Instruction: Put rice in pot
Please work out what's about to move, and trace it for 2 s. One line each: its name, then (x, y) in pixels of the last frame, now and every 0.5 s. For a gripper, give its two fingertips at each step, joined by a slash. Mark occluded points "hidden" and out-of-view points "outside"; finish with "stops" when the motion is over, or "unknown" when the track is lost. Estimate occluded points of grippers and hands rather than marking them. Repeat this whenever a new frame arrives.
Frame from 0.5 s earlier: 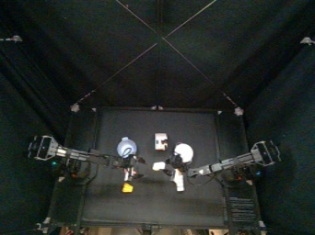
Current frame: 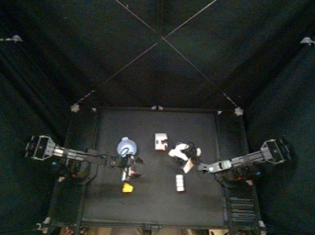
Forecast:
white rice piece: (174, 153) (179, 153) (181, 153) stops
robot's right gripper: (175, 157)/(180, 150) (179, 153)/(185, 148) (180, 152)/(187, 147) stops

